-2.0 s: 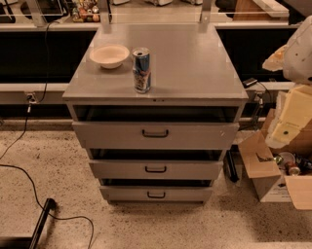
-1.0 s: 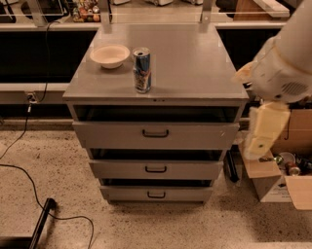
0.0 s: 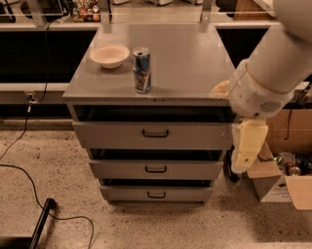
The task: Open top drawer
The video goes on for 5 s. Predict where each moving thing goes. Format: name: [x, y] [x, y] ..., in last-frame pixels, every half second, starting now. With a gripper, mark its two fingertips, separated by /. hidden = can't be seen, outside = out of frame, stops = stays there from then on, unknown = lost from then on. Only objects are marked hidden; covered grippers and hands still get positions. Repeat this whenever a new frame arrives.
robot gripper with yellow fingers: [211, 94]/[236, 171] [207, 110]/[231, 185] [204, 115]/[229, 189] [202, 123]/[227, 195] [202, 123]/[225, 195] [202, 119]/[219, 187] [202, 112]/[212, 174] [201, 111]/[207, 168] [201, 113]/[206, 165] [201, 115]/[206, 162] [201, 118]/[206, 159]

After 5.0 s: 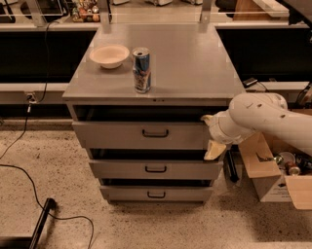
gray drawer with black handle: [156, 127] [156, 127] [156, 127] [155, 130] [155, 132] stops
robot gripper with yellow fingers: [201, 118]/[206, 159] [202, 120]/[205, 156] [201, 120]/[205, 157] [195, 126]/[201, 168] [189, 133]/[198, 180] [188, 128]/[200, 181] [187, 124]/[202, 182] [187, 112]/[203, 171] [192, 108]/[205, 162] [191, 125]/[199, 161] [189, 131]/[195, 160]

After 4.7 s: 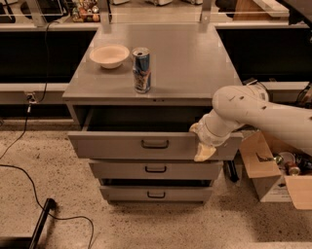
gray drawer with black handle: [155, 134] [155, 134] [155, 135] [155, 135] [155, 136] [155, 136] [155, 136] [155, 136] [155, 143] [155, 153] [155, 158]
robot gripper with yellow fingers: [190, 130]/[196, 160] [189, 131]/[195, 160] [189, 132]/[195, 160] [189, 132]/[195, 163] [188, 129]/[200, 171] [188, 126]/[203, 178] [189, 129]/[202, 173] [191, 134]/[200, 166] [190, 145]/[197, 167] [189, 158]/[195, 174] [184, 146]/[199, 177]

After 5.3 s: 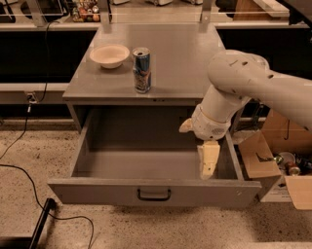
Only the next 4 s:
robot gripper with yellow fingers: [180, 130]/[204, 178] [190, 137]/[201, 165] [190, 148]/[197, 165] [186, 162]/[191, 172] [182, 176]/[185, 178] [183, 180]/[186, 182] [186, 180]/[190, 183] [190, 166]/[194, 169] [189, 149]/[192, 152]

